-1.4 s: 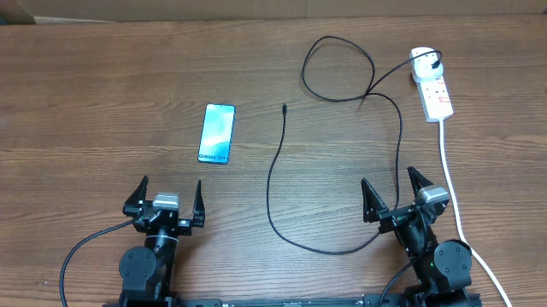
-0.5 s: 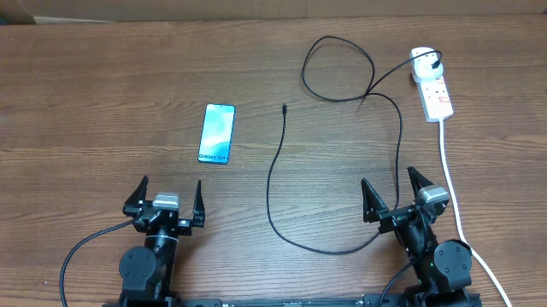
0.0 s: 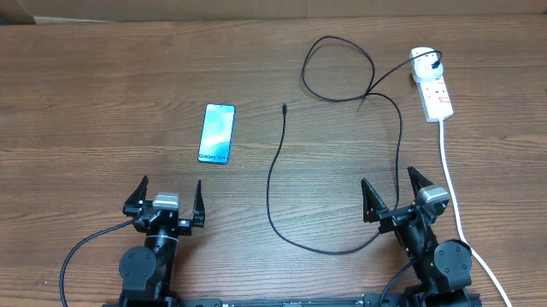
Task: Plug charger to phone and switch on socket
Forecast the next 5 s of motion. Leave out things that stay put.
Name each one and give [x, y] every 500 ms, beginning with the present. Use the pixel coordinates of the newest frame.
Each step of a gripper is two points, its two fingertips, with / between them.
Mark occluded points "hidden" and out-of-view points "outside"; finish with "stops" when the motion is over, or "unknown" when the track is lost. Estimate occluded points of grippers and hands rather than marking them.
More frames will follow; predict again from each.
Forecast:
robot's left gripper: [149, 179]/[196, 183] [149, 179]/[196, 183] [149, 179]/[196, 183] [149, 178]/[196, 183] [145, 177]/[193, 181] [135, 164]/[188, 170] [144, 130]/[196, 143] [158, 105]/[206, 116] [171, 105]/[212, 109] [192, 116]/[230, 122] [199, 127]/[233, 135]
robot's right gripper: [366, 181]/[408, 169] [366, 181]/[408, 169] [369, 179]/[411, 169] [371, 177]/[414, 166] [372, 177]/[415, 166] [382, 174]/[430, 161] [379, 157]/[428, 145] [364, 136]/[411, 128] [349, 134]/[392, 127] stops

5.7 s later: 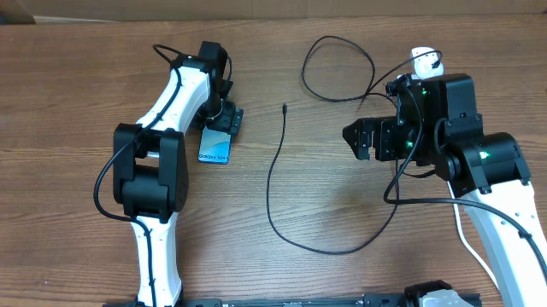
blue-screen smartphone: [217, 134] [218, 134] [218, 132] [217, 126] [216, 121] [229, 120] [246, 119] [263, 119] [272, 101] [270, 97] [260, 110]
robot's left gripper: [201, 127]/[233, 133] [202, 132]/[233, 137] [204, 135]/[231, 136] [203, 139]/[228, 140] [202, 122]/[227, 121] [207, 115]/[233, 112] [230, 134]/[253, 122] [260, 133]/[274, 107] [270, 111]/[276, 80] [267, 108]/[272, 77] [252, 126]/[262, 100]
robot's right gripper: [346, 134]/[388, 128] [346, 134]/[388, 128] [346, 134]/[388, 128] [346, 133]/[388, 127] [346, 133]/[388, 127] [346, 133]/[388, 127] [346, 133]/[388, 127] [346, 133]/[388, 127] [346, 133]/[387, 127] [343, 134]/[383, 130] [328, 114]/[364, 118]

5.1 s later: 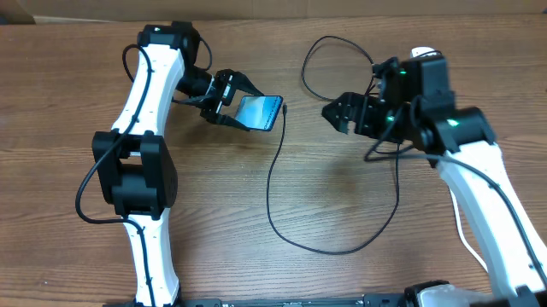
blue-screen smartphone: [257, 113] [256, 117] [255, 119] [255, 119] [255, 119] [257, 119] [259, 120] [260, 120] [261, 120] [262, 120] [267, 120]
robot's left gripper: [251, 126]/[261, 101] [252, 133]/[264, 110] [251, 133]/[262, 110] [251, 133]/[262, 110] [252, 133]/[263, 110] [255, 133]/[266, 110] [257, 134]/[269, 110] [258, 134]/[269, 110] [258, 133]/[269, 110] [258, 133]/[269, 110] [255, 139]/[272, 104]
robot's right gripper: [322, 113]/[356, 120] [287, 120]/[311, 125] [277, 120]/[290, 126] [273, 119]/[282, 125] [265, 120]/[274, 125] [267, 118]/[275, 122] [269, 118]/[274, 121] stops

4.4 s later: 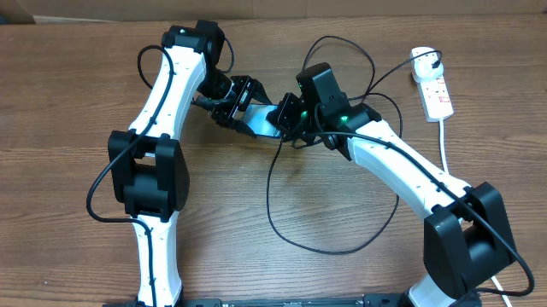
blue-screen smartphone: [262, 120] [266, 120] [270, 120] [281, 99] [293, 74] [303, 56] [307, 51] [300, 40] [293, 40] [297, 33] [302, 29]
robot's left gripper: [258, 133]/[269, 110] [257, 135]/[270, 108] [251, 133]/[272, 98] [250, 103]/[269, 70] [272, 78]/[285, 49] [255, 72]/[264, 45] [257, 70]/[262, 51] [286, 63]/[294, 42] [290, 49]/[298, 27] [294, 29]/[297, 18] [301, 16]/[303, 5]
robot's right gripper: [271, 119]/[271, 120] [271, 119]/[271, 119] [274, 120]/[274, 120] [304, 88]/[304, 88] [305, 63]/[305, 63] [321, 57]/[321, 57] [321, 50]/[321, 50] [309, 44]/[309, 44] [302, 46]/[302, 46] [305, 38]/[305, 38] [308, 34]/[308, 34]

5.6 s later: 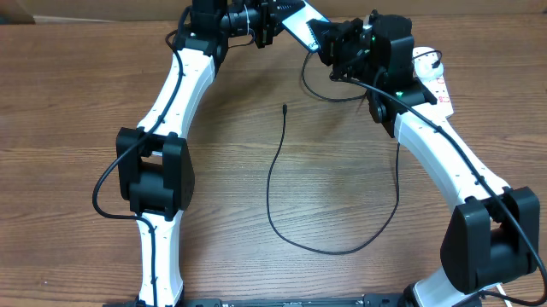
blue-screen smartphone: [305, 26] [306, 25] [306, 24] [310, 21] [283, 36] [254, 51] [225, 69] [198, 100] [199, 102] stops
robot's left gripper: [303, 9]/[303, 8] [304, 7]/[304, 6] [304, 6]/[304, 5] [304, 2]/[304, 1] [280, 24]/[280, 24] [242, 35]/[242, 35] [241, 71]/[241, 71] [208, 86]/[208, 86] [208, 91]/[208, 91] stops
robot's right gripper: [309, 33]/[309, 33] [309, 32]/[309, 32] [309, 31]/[309, 31] [288, 41]/[295, 65] [303, 56]/[315, 77] [313, 105]/[330, 116] [304, 104]/[328, 108] [282, 112]/[302, 113] [273, 112]/[288, 110] [279, 107]/[292, 106] [279, 112]/[288, 112]

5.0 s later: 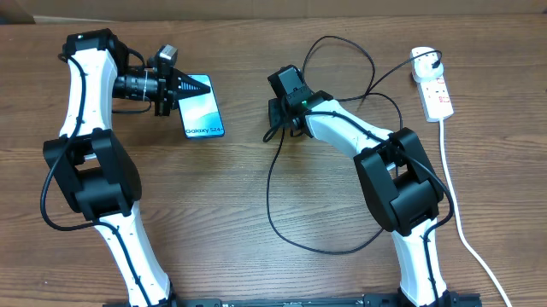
blue-screen smartphone: [200, 106] [201, 105] [201, 105] [202, 104] [202, 95] [203, 84] [207, 80] stops
black charger cable plug: hidden hidden hidden [269, 116] [257, 129] [243, 142] [235, 130] [224, 130] [221, 124] [219, 121] [219, 119]
robot's left gripper: [210, 92]/[210, 92] [212, 93]/[212, 92] [212, 92]/[212, 92] [211, 90]/[211, 89] [211, 85]/[211, 85] [211, 64]/[211, 64] [215, 61]/[215, 60] stops
robot's right gripper: [279, 112]/[288, 112] [285, 115]/[285, 115] [285, 118]/[285, 118] [273, 123]/[273, 123] [272, 137]/[272, 137] [249, 150]/[249, 150] [240, 138]/[240, 138] [231, 140]/[231, 140] [227, 131]/[227, 131] stops

